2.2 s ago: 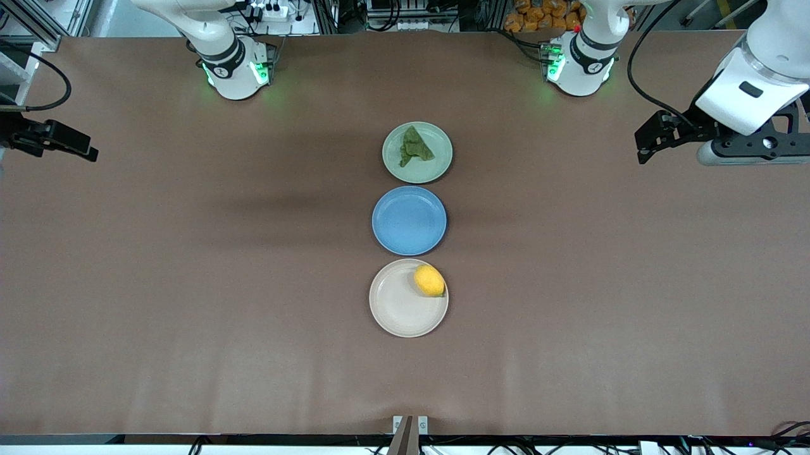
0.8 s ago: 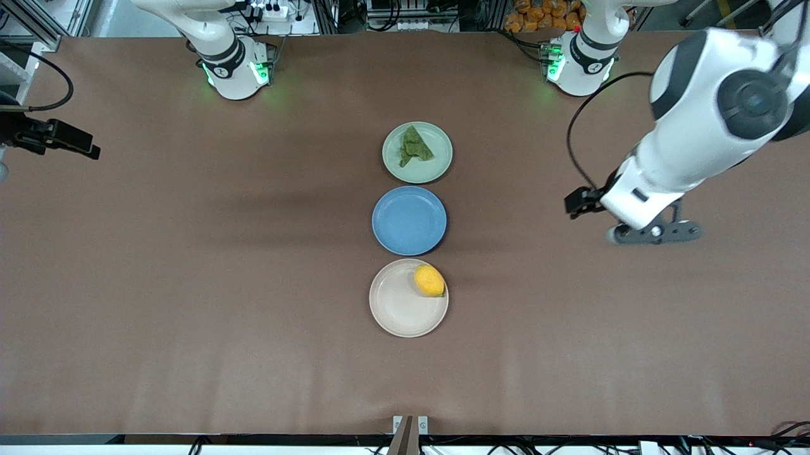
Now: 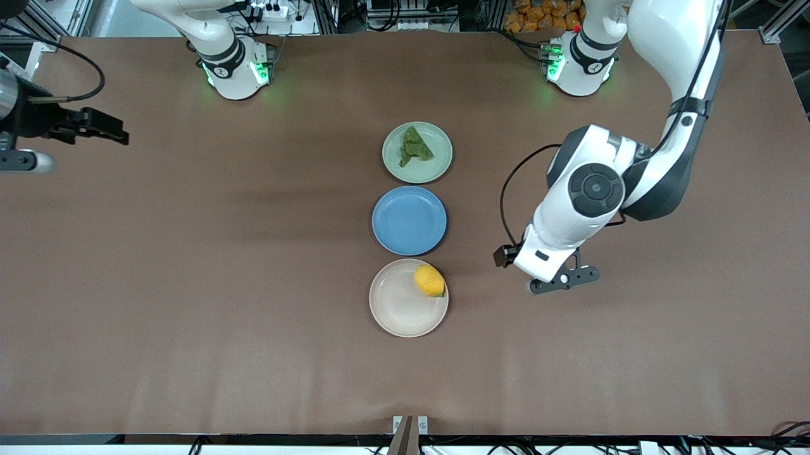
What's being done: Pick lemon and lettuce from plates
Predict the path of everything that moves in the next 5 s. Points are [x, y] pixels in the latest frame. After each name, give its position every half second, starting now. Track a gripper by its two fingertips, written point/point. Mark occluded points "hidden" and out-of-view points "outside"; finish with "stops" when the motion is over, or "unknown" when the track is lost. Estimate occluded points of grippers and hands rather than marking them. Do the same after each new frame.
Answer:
yellow lemon: [429, 281] [429, 281] [429, 281] [429, 281] [429, 281] [431, 283] [432, 287] [465, 305] [510, 317] [550, 303] [574, 284]
robot's left gripper: [504, 265]/[543, 256] [472, 291]/[506, 277] [440, 296]/[473, 287] [420, 284]/[454, 281] [415, 283]/[449, 280] [416, 284]/[446, 280] [417, 287]/[441, 284] [439, 306]/[464, 301] [499, 325]/[522, 316] [538, 310]/[563, 304] [563, 289]/[589, 286]
robot's right gripper: [79, 139]/[128, 139] [123, 133]/[172, 127] [170, 131]/[215, 119] [243, 143]/[285, 124] [296, 147]/[333, 125] [333, 170]/[367, 148] [386, 165]/[414, 147] [393, 162]/[420, 145] [400, 159]/[426, 145] [406, 155]/[432, 142] [411, 156]/[426, 148]

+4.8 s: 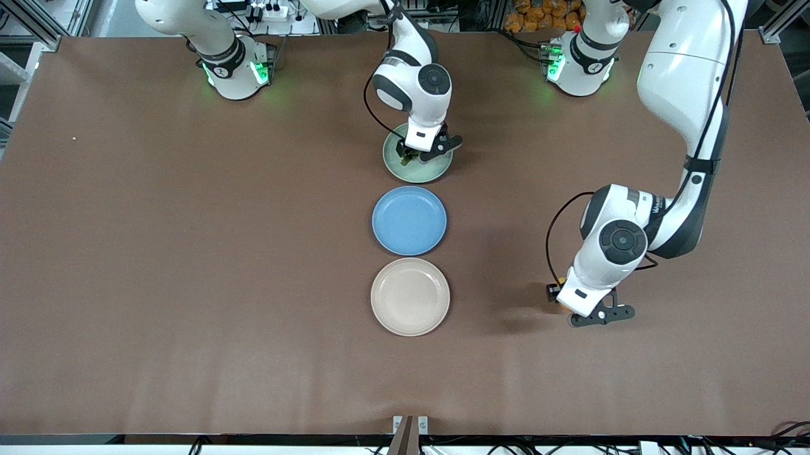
yellow lemon: [570, 291] [580, 275] stops
green lettuce leaf: [415, 147] [415, 149] [394, 162] [340, 190] [278, 216] [241, 233] [225, 244] [209, 254] stops
robot's left gripper: [556, 301]/[582, 296] [568, 281]/[594, 278] [577, 283]/[614, 277] [578, 284]/[613, 275] [585, 273]/[620, 262] [594, 247]/[628, 235] [602, 225]/[637, 213] [609, 225]/[645, 213] [604, 203]/[649, 199] [620, 198]/[667, 196] [647, 179]/[699, 179]
robot's right gripper: [408, 155]/[431, 144] [411, 153]/[415, 152] [396, 163]/[397, 163] [350, 196]/[351, 196] [275, 227]/[276, 227] [210, 241]/[211, 241] [189, 255]/[190, 254] [171, 263]/[192, 258] [131, 243]/[170, 236] [126, 194]/[166, 193] [98, 158]/[142, 159]

